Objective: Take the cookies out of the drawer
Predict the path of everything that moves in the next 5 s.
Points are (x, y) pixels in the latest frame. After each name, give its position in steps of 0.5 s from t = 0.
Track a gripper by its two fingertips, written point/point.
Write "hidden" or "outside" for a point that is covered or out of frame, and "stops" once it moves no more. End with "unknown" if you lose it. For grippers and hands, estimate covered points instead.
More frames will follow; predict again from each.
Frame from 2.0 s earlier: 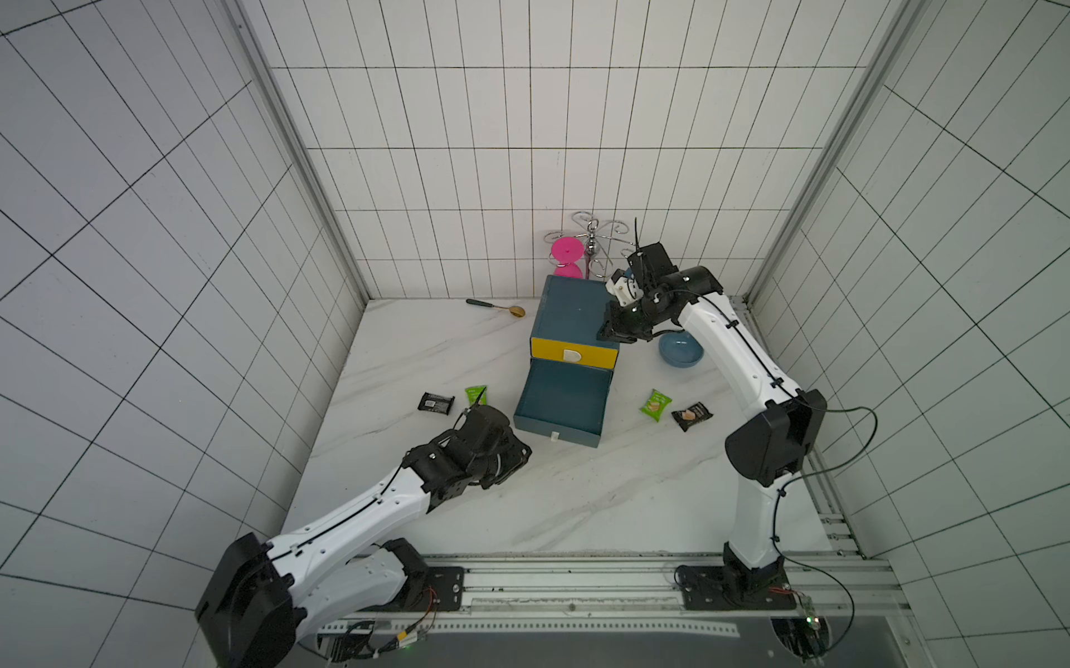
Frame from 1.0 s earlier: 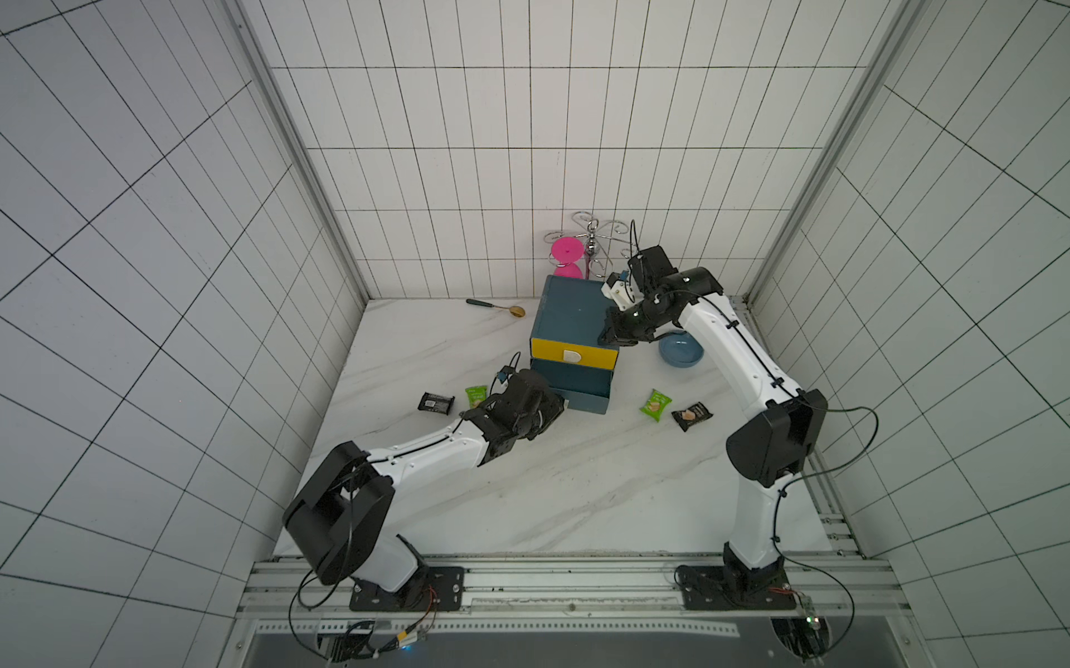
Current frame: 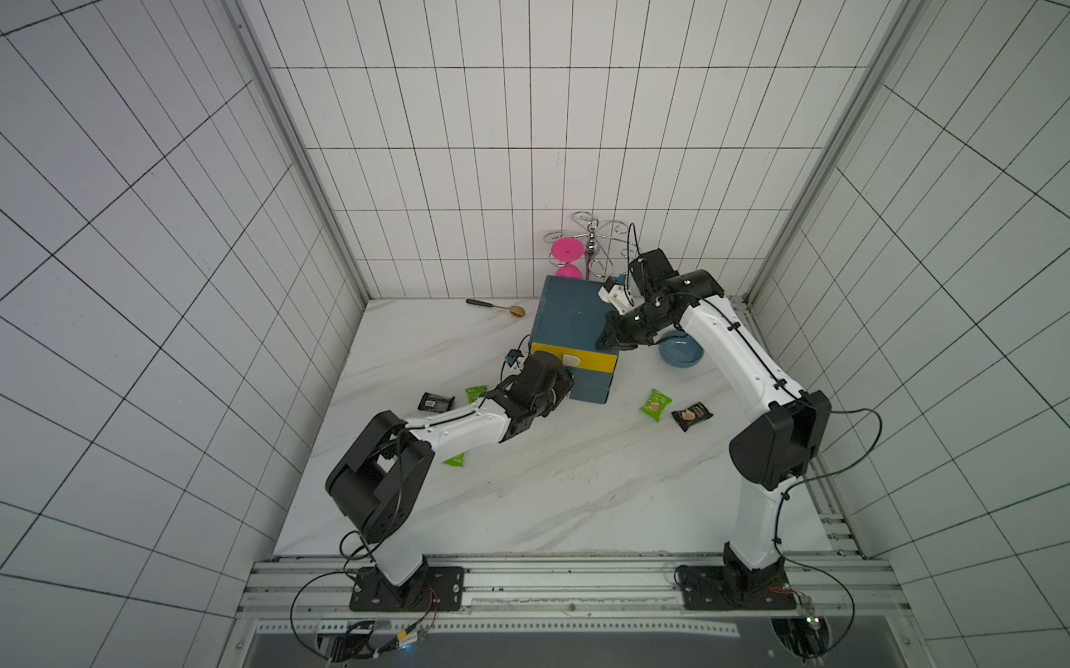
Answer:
teal drawer with white pull tab: (570, 391) (570, 391) (570, 391) (570, 391) (570, 391) (570, 391) (567, 395) (562, 405) (559, 412) stops
pale yellow cookie packet: hidden hidden hidden hidden hidden hidden hidden (563, 402) (558, 414) (553, 426) (553, 426)
pale yellow cookie packet: hidden hidden hidden hidden hidden hidden hidden (587, 409) (582, 422) (577, 434) (577, 434)
robot's left gripper: (560, 385)/(570, 373) (559, 402)/(573, 384) (562, 412)/(576, 397) (560, 404)/(571, 389) (566, 400)/(572, 390) (568, 390)/(569, 390) (565, 398)/(565, 398) (550, 423)/(551, 422) (540, 442)/(540, 441) (538, 452)/(545, 443) (509, 418)/(530, 398)

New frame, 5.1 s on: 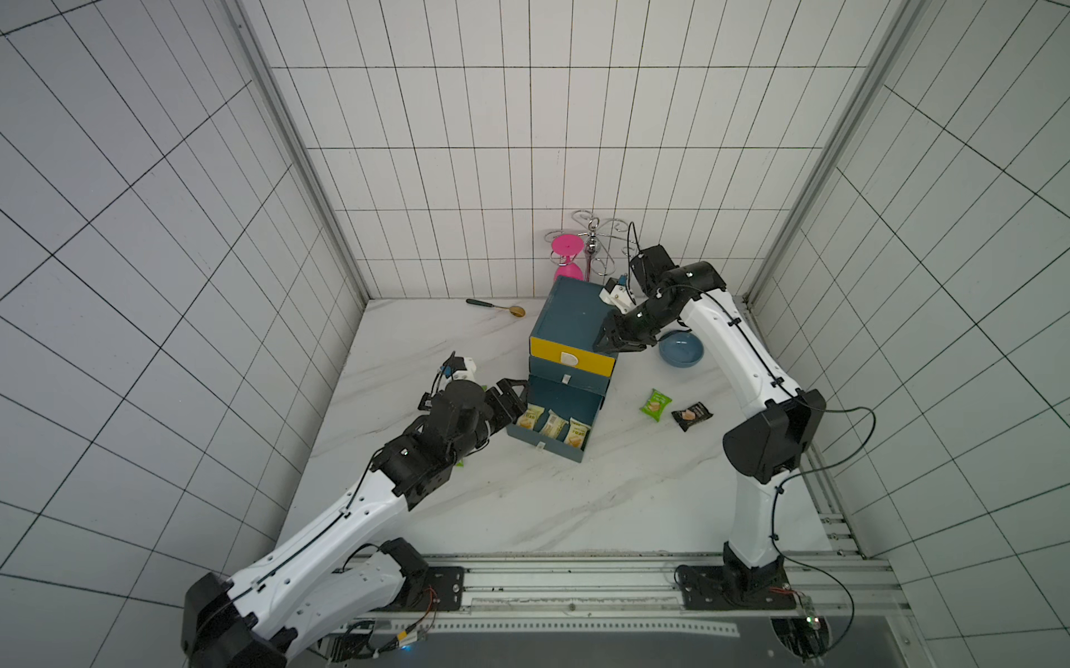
pale yellow cookie packet: (553, 426) (559, 430) (560, 431) (560, 431) (560, 431) (560, 431) (559, 432) (557, 434) (553, 436) (547, 424) (507, 447)
robot's left gripper: (504, 403)/(529, 385) (517, 415)/(553, 419) (535, 430)/(571, 440) (543, 425)/(575, 438) (546, 428)/(574, 440) (547, 429)/(573, 441) (551, 429)/(574, 440) (553, 431)/(569, 438) (553, 420)/(567, 427) (545, 405)/(560, 410) (467, 423)/(484, 424)
robot's right gripper: (596, 349)/(608, 350) (607, 331)/(626, 334) (628, 335)/(649, 340) (636, 356)/(657, 361) (643, 357)/(664, 362) stops

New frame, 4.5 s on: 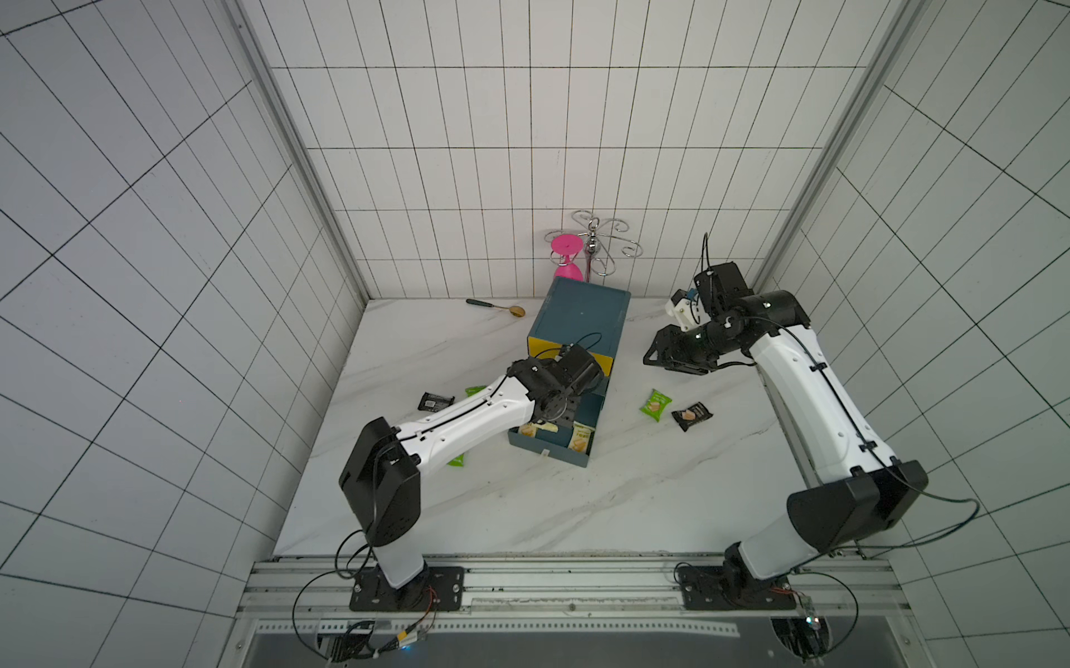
pale yellow cookie packet: (547, 424) (507, 447) (476, 466) (479, 464) (481, 463) hidden hidden hidden hidden hidden hidden
robot's left gripper: (545, 405)/(560, 410) (467, 424)/(484, 424) (466, 463)/(482, 462) (466, 465)/(495, 463) (490, 452)/(520, 444) (530, 472)/(545, 466) (537, 475)/(550, 469) (540, 469)/(552, 461) stops
robot's right gripper: (645, 360)/(665, 366) (645, 362)/(665, 368) (638, 380)/(659, 384) (634, 388)/(656, 393) (596, 414)/(618, 414) (575, 439)/(593, 436) (572, 437)/(589, 435) (570, 437)/(585, 435) stops

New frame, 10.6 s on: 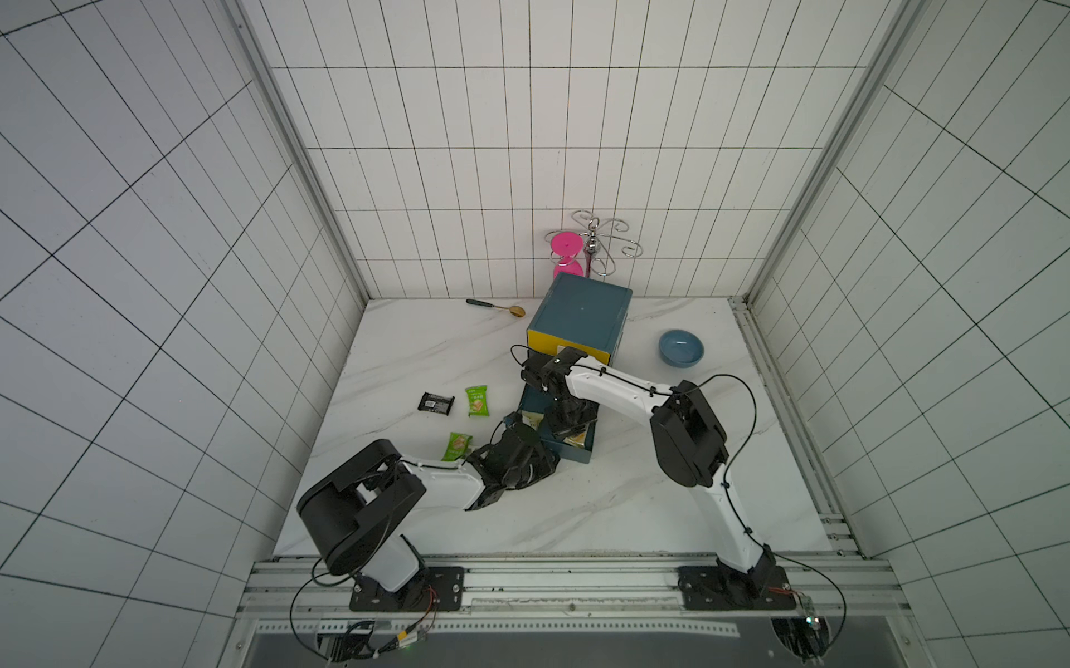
pale yellow cookie packet: (577, 434) (580, 429) (580, 430) (580, 432) (580, 433) (580, 433) hidden hidden (655, 437) (655, 453) (655, 453)
robot's right gripper: (575, 433)/(576, 432) (576, 423)/(583, 421) (569, 423)/(589, 421) (573, 432)/(596, 433) (571, 433)/(594, 436) (577, 436)/(592, 438) (579, 425)/(594, 426) (586, 412)/(601, 413) (653, 434)/(667, 438) (649, 434)/(674, 441) (595, 431)/(613, 436)

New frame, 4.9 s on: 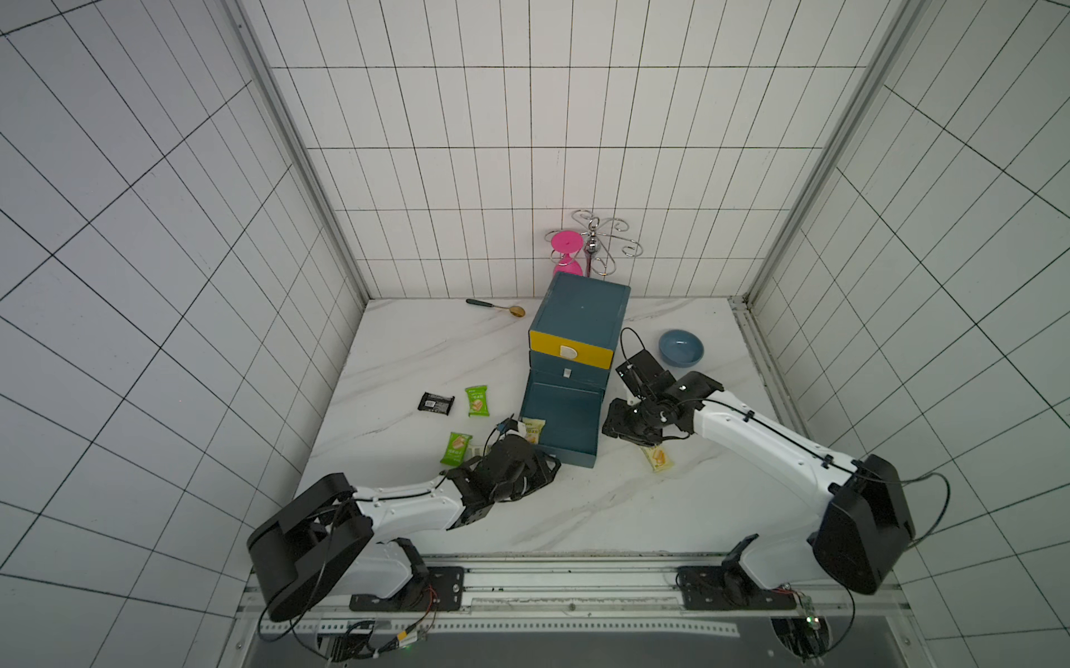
robot's left gripper: (549, 470)/(559, 464) (534, 444)/(543, 438) (506, 410)/(514, 405) (517, 416)/(525, 413) (516, 498)/(520, 496) (511, 475)/(514, 473) (514, 457)/(516, 454) (515, 450)/(517, 447) (513, 446)/(515, 443) (496, 421)/(509, 409) (533, 412)/(553, 408)
robot's right gripper: (604, 429)/(624, 435) (594, 418)/(601, 420) (555, 470)/(556, 470) (549, 461)/(549, 460) (573, 425)/(573, 425) (588, 410)/(589, 410) (607, 446)/(608, 446) (595, 468)/(595, 468) (581, 473)/(581, 474) stops

